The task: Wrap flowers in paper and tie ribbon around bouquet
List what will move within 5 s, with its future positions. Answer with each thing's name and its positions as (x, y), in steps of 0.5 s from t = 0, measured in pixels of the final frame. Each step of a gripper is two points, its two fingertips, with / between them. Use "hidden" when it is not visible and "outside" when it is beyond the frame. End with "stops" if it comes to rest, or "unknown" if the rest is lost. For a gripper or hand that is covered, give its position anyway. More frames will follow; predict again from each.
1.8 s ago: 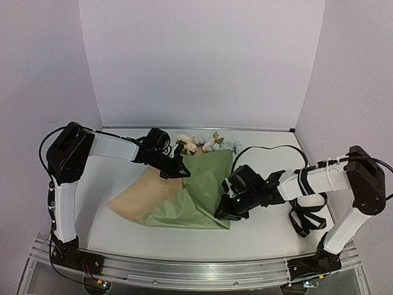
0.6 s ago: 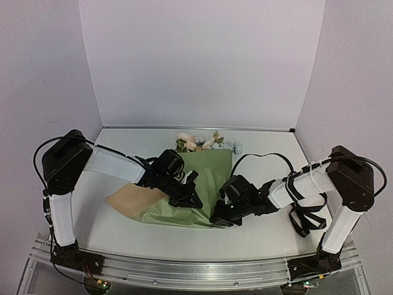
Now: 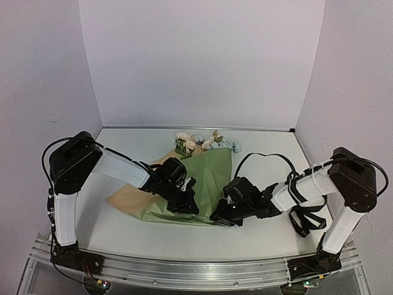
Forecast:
left gripper: (199, 211)/(197, 214) (199, 211)/(197, 213) (198, 210)/(197, 212) (196, 207)/(194, 210) (192, 203)/(190, 206) (182, 191)/(181, 194) (171, 204)/(168, 208) (185, 213)/(182, 216) (169, 213)/(166, 216) (146, 208)/(143, 212) (122, 209)/(117, 216)
right gripper: (210, 218)/(215, 223) (218, 194)/(222, 199) (226, 170)/(228, 175) (227, 160)/(229, 165) (221, 162)/(225, 167) (194, 197)/(198, 200) (187, 207)/(191, 210) (187, 211)/(190, 214) stops

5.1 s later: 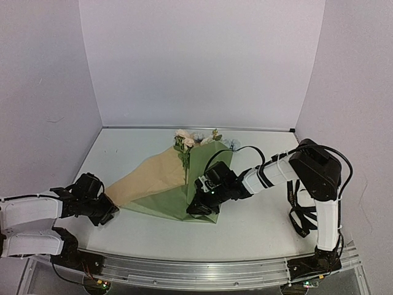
green and tan wrapping paper: (177, 186) (178, 184) (179, 182) (181, 181) (188, 179) (195, 178) (199, 177) (201, 177) (201, 180) stops
left gripper: (119, 209)/(114, 217) (123, 204)/(119, 210) (126, 199)/(124, 203) (130, 194)/(129, 196) (154, 185)/(153, 187) (178, 176)/(177, 179) (191, 173)/(190, 175) (207, 176)/(205, 178) (216, 181)/(214, 183) (216, 186)/(214, 189) (208, 190)/(206, 193)
right gripper: (187, 211)/(190, 214) (186, 211)/(190, 214) (186, 211)/(190, 214) (186, 211)/(190, 214) (189, 211)/(193, 213) (193, 210)/(196, 213) (207, 202)/(213, 206) (219, 199)/(226, 203) (223, 191)/(232, 197) (226, 175)/(239, 184) (227, 174)/(238, 182)

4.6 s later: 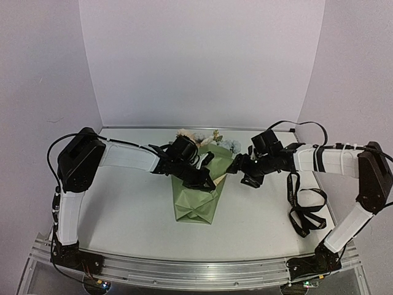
left gripper: (216, 187)/(214, 190) (206, 191)/(204, 193) (196, 194)/(194, 197) (187, 198)/(185, 201) (184, 202)/(182, 205) (184, 202)/(182, 204) (184, 203)/(182, 206) (182, 216)/(181, 219) (183, 219)/(181, 221) (183, 215)/(182, 217) (182, 203)/(180, 205)
right gripper: (227, 171)/(241, 182) (227, 174)/(237, 182) (227, 177)/(233, 182) (226, 178)/(230, 181) (220, 173)/(224, 176) (208, 189)/(212, 192) (198, 201)/(202, 204) (199, 201)/(203, 204) (191, 204)/(195, 206) (188, 207)/(192, 209) (188, 208)/(191, 210)

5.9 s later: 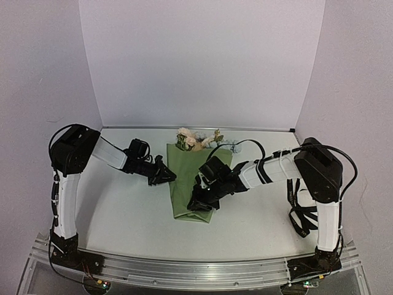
black printed ribbon: (304, 209) (304, 209) (304, 209) (304, 209) (304, 209) (304, 209) (286, 197) (266, 184) (249, 174) (243, 172) (247, 172)
left gripper: (176, 176)/(175, 179) (169, 155)/(168, 158) (170, 148)/(169, 152) (179, 151)/(176, 156) (186, 155)/(182, 160) (186, 159)/(182, 163) (186, 155)/(182, 160) (192, 155)/(188, 161) (215, 162)/(212, 165) (235, 157)/(233, 160) (244, 158)/(242, 161)
right gripper: (187, 208)/(191, 210) (187, 208)/(191, 210) (203, 202)/(209, 206) (233, 191)/(243, 197) (260, 185)/(273, 192) (282, 205)/(293, 211) (275, 183)/(282, 188) (265, 158)/(268, 161) (256, 136)/(258, 141) (252, 133)/(254, 136) (251, 133)/(254, 136)

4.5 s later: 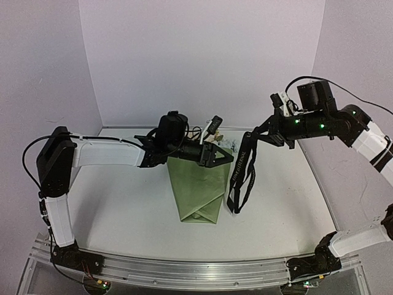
black printed ribbon: (243, 172) (247, 171) (245, 173) (246, 183) (245, 191) (237, 191) (225, 186) (206, 189) (195, 191) (198, 188) (199, 189)
left gripper: (234, 157)/(233, 160) (243, 158)/(242, 161) (248, 160)/(247, 163) (247, 158)/(246, 161) (240, 152)/(238, 156) (216, 140)/(215, 143) (183, 128)/(182, 132) (142, 118)/(143, 121) (101, 127)/(100, 130) (89, 166)/(86, 169) (118, 172)/(116, 175)
right gripper: (252, 133)/(254, 136) (251, 133)/(254, 136) (251, 133)/(254, 136) (257, 144)/(261, 148) (261, 164)/(269, 168) (263, 197)/(277, 199) (267, 204)/(278, 207) (277, 190)/(284, 194) (292, 174)/(298, 178) (304, 176)/(310, 179) (278, 176)/(288, 179)

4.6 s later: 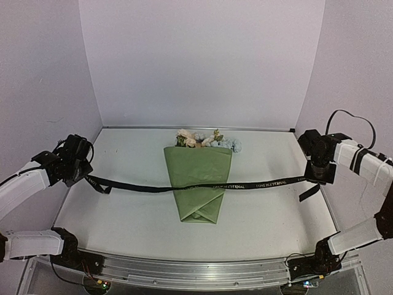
black printed ribbon: (199, 187) (200, 189) (200, 192) (200, 197) (200, 204) (200, 210) (200, 210) (202, 212) (205, 218) stops
left gripper: (88, 174)/(86, 177) (125, 171)/(124, 174) (162, 168)/(161, 172) (173, 185)/(171, 188) (173, 202)/(171, 206) (169, 211)/(167, 215) (167, 212)/(165, 216) (165, 214)/(163, 217) (162, 216)/(160, 219) (167, 188)/(159, 194) (172, 174)/(161, 183)
right gripper: (306, 178)/(312, 181) (271, 176)/(282, 178) (235, 174)/(253, 175) (229, 189)/(246, 188) (233, 207)/(248, 206) (240, 215)/(252, 214) (243, 203)/(251, 204) (249, 199)/(255, 201) (261, 211)/(267, 214) (235, 194)/(252, 200) (210, 185)/(230, 192)

